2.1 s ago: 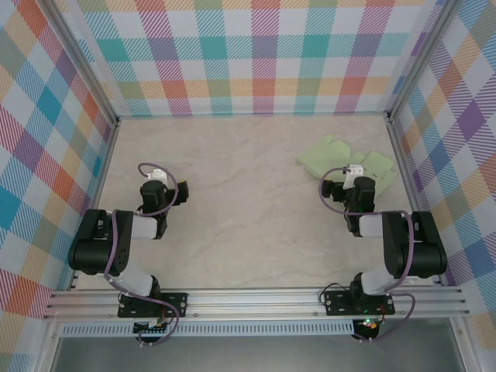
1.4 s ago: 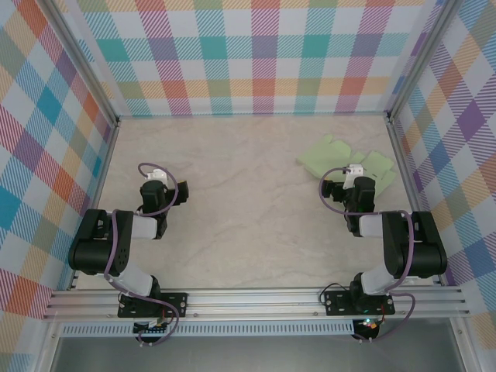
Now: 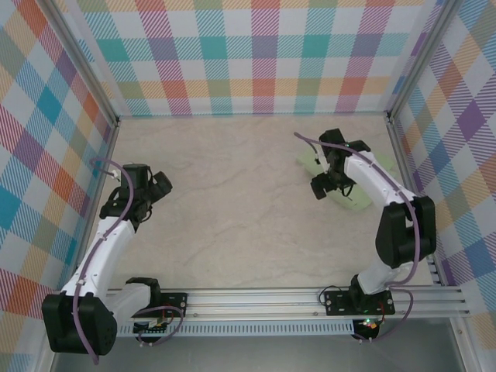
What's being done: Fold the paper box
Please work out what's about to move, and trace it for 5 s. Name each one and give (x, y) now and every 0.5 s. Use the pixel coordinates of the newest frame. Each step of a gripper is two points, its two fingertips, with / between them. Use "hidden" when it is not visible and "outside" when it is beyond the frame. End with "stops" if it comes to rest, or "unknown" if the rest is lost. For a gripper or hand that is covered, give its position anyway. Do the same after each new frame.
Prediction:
light green paper box blank: (347, 171) (347, 171) (312, 183) (246, 211) (229, 235) (229, 235) (236, 216) (247, 201) (259, 199) (260, 198) (262, 195)
robot's left gripper: (136, 197)/(161, 181) (137, 192)/(162, 177) (133, 193)/(159, 178) (144, 189)/(169, 175) (161, 193)/(185, 181) (160, 208)/(184, 196) (166, 207)/(189, 195) (182, 194)/(202, 184) (202, 197)/(218, 195) (219, 187)/(224, 187) (223, 186)/(223, 186)
robot's right gripper: (321, 193)/(345, 183) (328, 199)/(335, 192) (313, 205)/(313, 205) (283, 228)/(279, 214) (270, 184)/(288, 178) (266, 215)/(276, 217) (277, 196)/(277, 196) (285, 177)/(285, 177) (294, 173)/(294, 173) (295, 170)/(295, 170) (303, 167)/(311, 166)

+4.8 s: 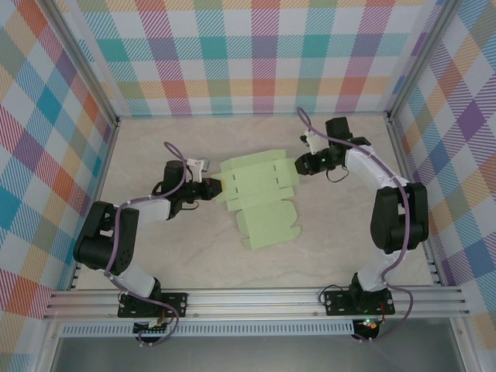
light green paper box blank: (260, 197) (264, 192) (270, 191) (272, 194) (274, 188) (273, 194) (278, 198) (279, 195) (280, 194) stops
robot's left gripper: (224, 185)/(224, 185) (226, 184)/(226, 184) (232, 183)/(232, 183) (234, 185)/(234, 185) (235, 180)/(236, 180) (235, 183)/(235, 183) (243, 187)/(244, 187) (245, 181)/(245, 181) stops
robot's right gripper: (296, 168)/(301, 166) (269, 176)/(280, 170) (242, 202)/(255, 191) (243, 201)/(257, 191) (242, 202)/(256, 190) (260, 192)/(268, 187) (258, 199)/(269, 195) (249, 203)/(264, 199) (247, 199)/(264, 191) (256, 196)/(268, 191) (265, 191)/(274, 188)

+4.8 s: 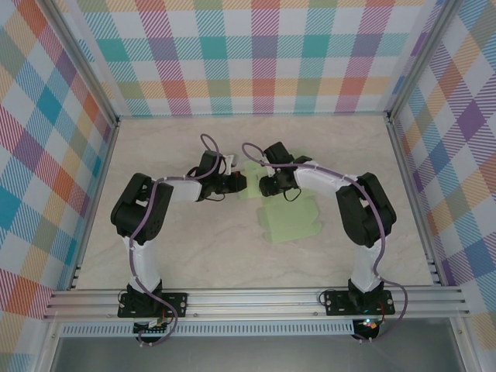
light green paper box blank: (282, 195) (283, 199) (285, 202) (286, 204) (287, 202) (286, 202) (287, 201) (295, 198) (299, 189) (296, 175) (295, 174)
robot's left gripper: (246, 183)/(247, 183) (251, 182)/(251, 182) (257, 185)/(258, 185) (255, 183)/(256, 183) (256, 184)/(257, 184) (255, 185)/(255, 185) (251, 183)/(252, 184) (238, 180)/(252, 184) (235, 179)/(253, 187) (225, 178)/(243, 187) (233, 174)/(251, 185)
robot's right gripper: (264, 190)/(273, 186) (267, 200)/(275, 197) (267, 198)/(279, 196) (274, 172)/(285, 178) (277, 159)/(284, 178) (280, 159)/(284, 175) (282, 163)/(283, 168) (282, 160)/(282, 162) (283, 162)/(284, 164) (276, 155)/(277, 157) (274, 160)/(274, 161)

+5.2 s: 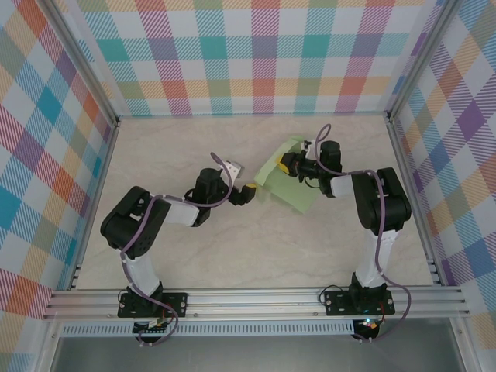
light green paper box blank: (295, 174) (298, 176) (300, 177) (300, 176) (301, 175) (302, 177) (305, 179) (308, 180) stops
robot's left gripper: (238, 175)/(254, 186) (245, 174)/(260, 184) (254, 167)/(268, 176) (258, 173)/(273, 185) (259, 174)/(275, 187) (263, 173)/(279, 188) (266, 174)/(283, 189) (269, 174)/(285, 188) (267, 173)/(281, 184) (261, 173)/(278, 185) (261, 157)/(283, 164)
robot's right gripper: (276, 161)/(276, 162) (279, 160)/(279, 161) (277, 163)/(277, 165) (278, 165)/(278, 166) (277, 165)/(278, 167) (277, 170)/(278, 172) (279, 169)/(280, 172) (282, 166)/(283, 172) (285, 168)/(286, 175) (295, 146)/(301, 155) (300, 149)/(308, 159)

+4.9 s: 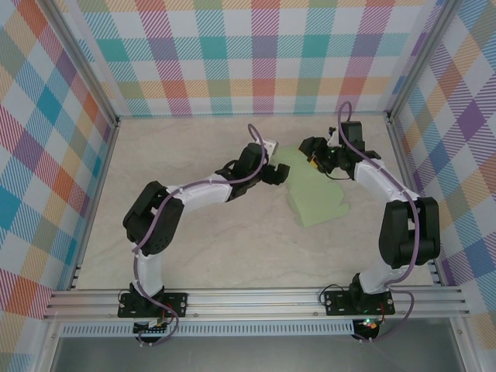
light green paper box blank: (310, 181) (308, 184) (306, 187) (304, 185) (303, 182) (302, 180) (302, 182) (302, 175) stops
robot's left gripper: (261, 158)/(284, 167) (257, 169)/(273, 170) (267, 167)/(267, 167) (262, 168)/(262, 168) (264, 163)/(264, 163) (264, 164)/(264, 164) (264, 164)/(264, 164) (254, 162)/(273, 169) (235, 159)/(253, 169) (247, 165)/(263, 177) (256, 169)/(272, 182)
robot's right gripper: (299, 149)/(308, 159) (302, 149)/(310, 159) (302, 154)/(309, 170) (297, 136)/(300, 157) (295, 146)/(296, 158) (295, 139)/(296, 154) (294, 143)/(295, 154) (293, 144)/(293, 145) (280, 138)/(280, 138) (276, 150)/(276, 151) (275, 157)/(275, 157)

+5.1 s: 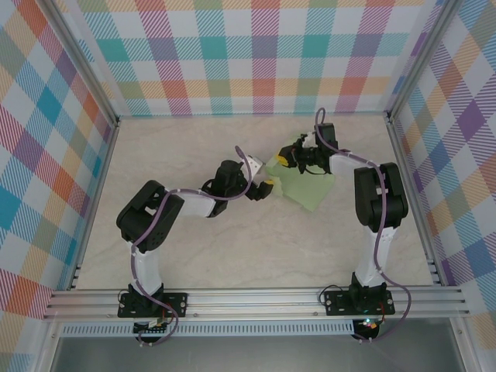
light green paper box blank: (303, 172) (301, 174) (299, 175) (297, 176) (296, 179) (296, 181) (296, 183) (297, 187) (298, 189) (293, 190) (288, 190)
robot's left gripper: (256, 169)/(272, 183) (261, 172)/(277, 185) (262, 175)/(277, 187) (257, 173)/(273, 184) (258, 175)/(274, 186) (258, 174)/(274, 185) (256, 171)/(272, 181) (259, 171)/(271, 178) (261, 172)/(270, 177) (246, 174)/(269, 184) (250, 175)/(265, 180)
robot's right gripper: (275, 157)/(275, 157) (274, 166)/(274, 167) (275, 158)/(275, 158) (276, 161)/(276, 161) (275, 162)/(276, 163) (276, 163)/(276, 165) (275, 165)/(276, 166) (274, 169)/(274, 171) stops

